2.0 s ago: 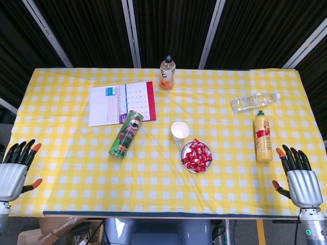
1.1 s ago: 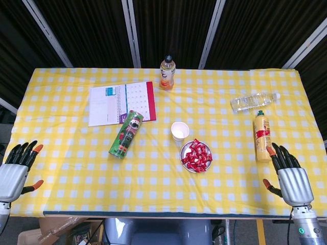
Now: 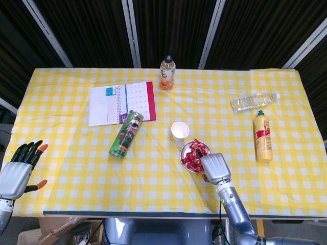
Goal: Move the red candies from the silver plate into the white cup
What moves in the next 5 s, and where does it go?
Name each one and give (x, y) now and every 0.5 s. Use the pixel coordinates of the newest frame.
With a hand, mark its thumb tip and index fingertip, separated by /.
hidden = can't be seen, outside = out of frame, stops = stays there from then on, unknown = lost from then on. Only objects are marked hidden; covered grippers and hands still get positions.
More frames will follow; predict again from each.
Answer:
red wrapped candy: (195, 146) (195, 146) (195, 146) (195, 148) (194, 153) (193, 155) (191, 148) (188, 136) (180, 132) (174, 129) (177, 132)
red wrapped candy: (201, 150) (201, 150) (201, 150) (201, 148) (200, 147) (197, 146) hidden (194, 149) hidden hidden hidden
right robot hand: (203, 175)/(196, 150) (199, 174)/(193, 150) (197, 172)/(193, 148) (197, 169)/(194, 147) (197, 166)/(194, 150) (195, 160)/(194, 150) (193, 150)/(192, 145) (189, 138)/(187, 133) (181, 133)/(180, 128) (176, 132)/(175, 126) (176, 133)/(173, 121)

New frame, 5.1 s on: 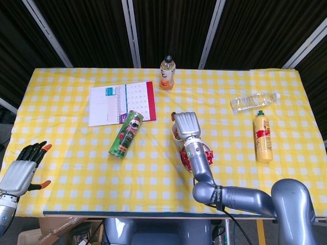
red wrapped candy: (208, 156) (208, 156) (208, 156) hidden hidden (200, 158) (197, 153) (188, 139) (180, 134) stops
right robot hand: (176, 133)/(173, 120) (175, 133)/(171, 117) (182, 150)/(176, 128) (196, 165)/(192, 143) (200, 164)/(196, 150) (199, 161)/(197, 153) (198, 156)/(196, 150) (188, 140)/(185, 136) (181, 136)/(178, 129) (180, 137)/(176, 123) (179, 136)/(175, 120)

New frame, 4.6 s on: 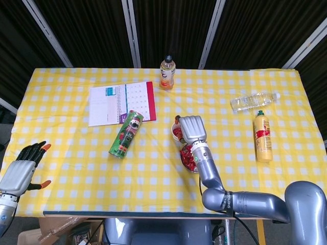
red wrapped candy: (185, 154) (185, 154) (185, 154) (185, 154) (185, 154) (185, 154) (187, 154) (191, 150) (190, 138) (185, 128) (179, 128)
right robot hand: (181, 137)/(176, 123) (178, 136)/(174, 119) (184, 158)/(177, 135) (192, 170)/(187, 148) (191, 169)/(186, 149) (189, 164)/(184, 148) (192, 161)/(188, 151) (195, 157)/(193, 151) (194, 144)/(193, 139) (190, 135)/(189, 129) (184, 134)/(183, 129)

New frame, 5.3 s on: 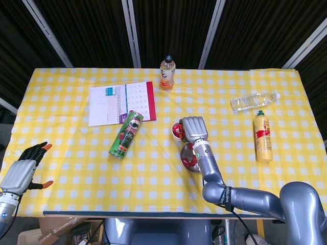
red wrapped candy: (195, 146) (195, 146) (195, 146) hidden (195, 146) (195, 146) (196, 151) (195, 157) (191, 156) (188, 144) (179, 134)
red wrapped candy: (186, 162) (186, 162) (186, 162) (186, 162) (186, 162) (186, 162) (187, 163) (190, 168) stops
right robot hand: (182, 135)/(181, 130) (180, 135)/(178, 127) (181, 138)/(176, 118) (183, 144)/(179, 122) (192, 162)/(189, 140) (197, 168)/(196, 150) (200, 164)/(199, 153) (199, 162)/(198, 156) (196, 159)/(194, 154) (192, 148)/(191, 143) (183, 137)/(182, 132)

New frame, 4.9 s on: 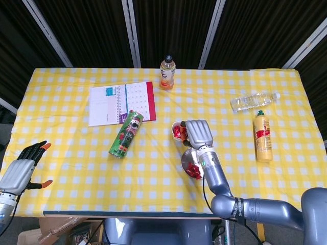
right robot hand: (184, 137)/(182, 133) (180, 136)/(179, 131) (178, 136)/(177, 131) (179, 136)/(176, 129) (179, 136)/(175, 127) (179, 136)/(174, 126) (179, 135)/(175, 120) (188, 146)/(186, 128) (195, 168)/(192, 146) (194, 181)/(190, 159) (192, 179)/(189, 158)

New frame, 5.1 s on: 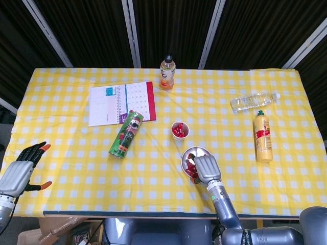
red wrapped candy: (191, 170) (190, 166) (189, 165) (189, 165) (189, 163) (190, 151) (186, 135) (178, 129) stops
right robot hand: (192, 179)/(189, 157) (190, 171)/(189, 156) (192, 170)/(190, 156) (194, 169)/(192, 160) (195, 166)/(193, 160) (196, 154)/(195, 148) (192, 138)/(190, 133) (184, 132)/(182, 126) (181, 132)/(180, 127) (183, 133)/(181, 126) (185, 134)/(182, 124)

